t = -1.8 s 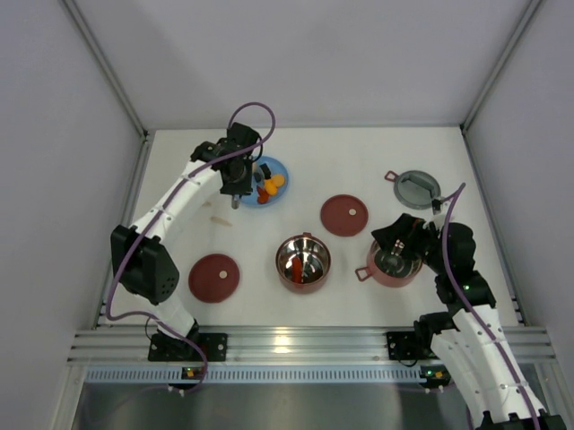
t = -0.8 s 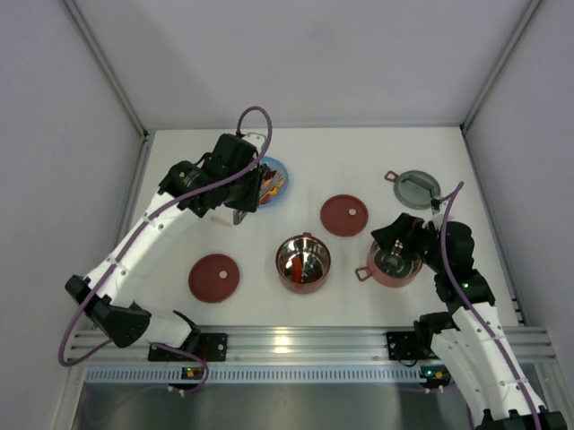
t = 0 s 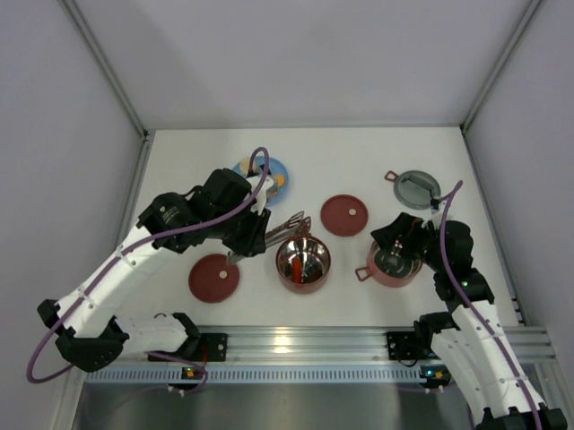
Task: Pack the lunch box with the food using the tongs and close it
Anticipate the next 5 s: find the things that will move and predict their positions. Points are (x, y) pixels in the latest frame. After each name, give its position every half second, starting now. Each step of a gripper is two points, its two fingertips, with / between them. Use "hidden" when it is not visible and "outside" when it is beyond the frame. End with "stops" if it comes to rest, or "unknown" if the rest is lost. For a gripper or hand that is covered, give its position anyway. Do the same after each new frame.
metal tongs: (270, 239) (272, 260) (273, 261) (273, 261) (263, 231) (249, 197) (251, 194) (254, 198) (252, 202) (250, 203) (249, 206)
red toy sausage: (299, 222) (306, 248) (308, 255) (311, 261) stops
robot's left gripper: (255, 244)/(264, 249) (255, 263)/(263, 268) (256, 266)/(264, 272) (256, 264)/(267, 271) (250, 241)/(264, 246) (234, 198)/(249, 198) (247, 198)/(260, 199) (247, 207)/(260, 208) (245, 212)/(257, 213) (242, 212)/(255, 213) (241, 214)/(253, 215)

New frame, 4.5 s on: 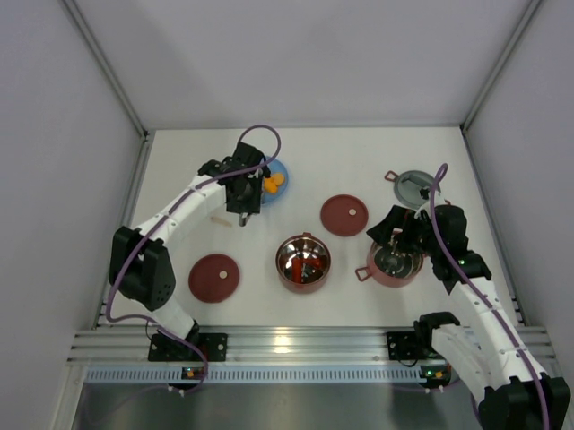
metal tongs: (249, 203) (249, 206) (248, 201) (246, 193) (244, 191) (245, 195) (245, 197) (243, 192) (243, 189) (245, 194) (247, 199)
robot's left gripper: (241, 212)/(254, 213) (241, 214)/(253, 215) (243, 214)/(252, 215) (241, 199)/(248, 200) (233, 196)/(245, 197) (230, 201)/(245, 202) (230, 203)/(245, 205) (229, 197)/(243, 198) (227, 195)/(242, 197) (232, 202)/(246, 203) (239, 209)/(249, 210)

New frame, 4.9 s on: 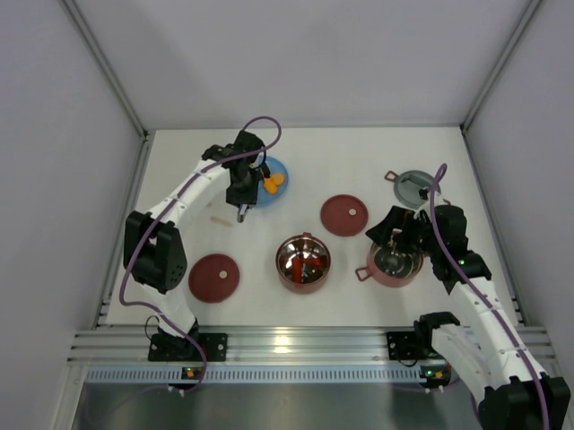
robot's left gripper: (239, 206)/(250, 207) (234, 210)/(248, 211) (229, 203)/(245, 204) (229, 203)/(243, 205) (228, 207)/(241, 209) (227, 205)/(241, 207) (230, 206)/(237, 206) (224, 205)/(241, 207) (227, 207)/(240, 209) (231, 210)/(241, 212) (231, 201)/(239, 202)

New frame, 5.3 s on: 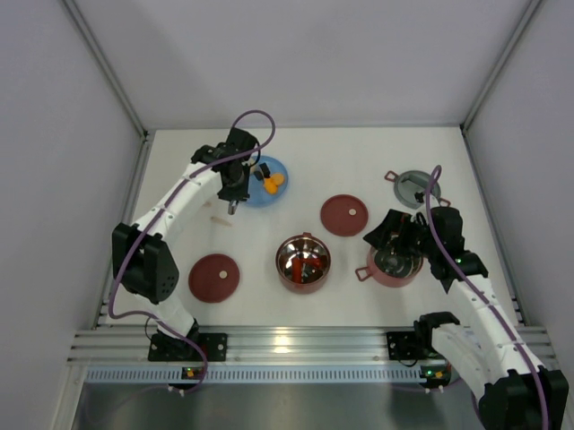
metal tongs: (240, 193) (240, 192) (239, 189) (248, 191) (264, 200) (268, 230) (262, 248) (260, 264) (260, 267) (261, 266) (260, 247)
red toy drumstick: hidden hidden hidden hidden (290, 190) (302, 223) (297, 241) (295, 259) (297, 263) (300, 270) (302, 271)
robot's left gripper: (231, 200)/(239, 201) (230, 201)/(238, 202) (229, 195)/(237, 195) (237, 190)/(244, 191) (253, 207)/(260, 209) (252, 236)/(259, 239) (242, 253)/(249, 256) (244, 267)/(251, 270) (246, 270)/(252, 273) (246, 269)/(255, 272) (246, 259)/(255, 263)

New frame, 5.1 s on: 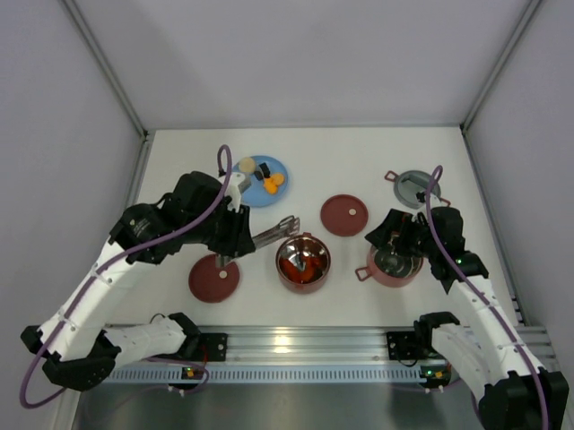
metal tongs: (259, 241) (250, 192) (258, 186) (261, 186) (261, 188) (263, 192) (260, 191) (259, 184) (268, 179) (312, 190) (353, 227)
orange toy food piece: (270, 186) (270, 186) (270, 186) (270, 186) (270, 186) (270, 186) (269, 184) (269, 175) (278, 165) (331, 175) (381, 215)
robot's left gripper: (244, 245)/(254, 248) (240, 199)/(252, 200) (250, 194)/(264, 194) (254, 194)/(266, 195) (254, 195)/(266, 196) (253, 200)/(266, 200) (253, 200)/(264, 200) (252, 193)/(263, 194) (253, 182)/(264, 183) (298, 190)/(310, 194) (338, 229)/(348, 236)
robot's right gripper: (367, 236)/(392, 241) (365, 237)/(390, 242) (365, 238)/(388, 243) (365, 238)/(389, 242) (365, 237)/(389, 242) (365, 237)/(389, 242) (365, 237)/(389, 242) (365, 237)/(389, 242) (369, 233)/(394, 239) (403, 204)/(433, 218) (430, 199)/(461, 218)

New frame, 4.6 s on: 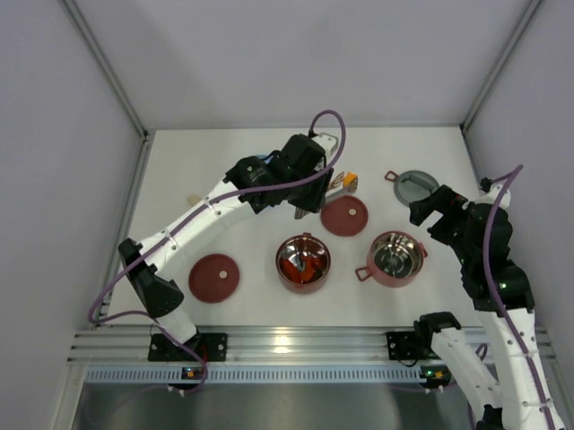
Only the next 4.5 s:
metal tongs: (326, 195) (363, 240) (371, 253) (375, 255) (337, 214) (280, 176) (259, 173) stops
orange toy food piece: (349, 180) (392, 228) (401, 241) (392, 250) (385, 254) stops
robot's left gripper: (311, 199)/(322, 204) (346, 240)/(355, 248) (355, 251)/(364, 260) (356, 249)/(369, 262) (338, 222)/(353, 232) (257, 173)/(274, 174) (249, 178)/(265, 179) (251, 182)/(266, 183) (255, 180)/(265, 180) (256, 180)/(264, 180)
robot's right gripper: (413, 203)/(443, 218) (431, 199)/(463, 219) (430, 201)/(462, 221) (430, 201)/(461, 220) (428, 201)/(460, 220) (423, 202)/(455, 219) (419, 204)/(451, 221) (418, 205)/(450, 222) stops

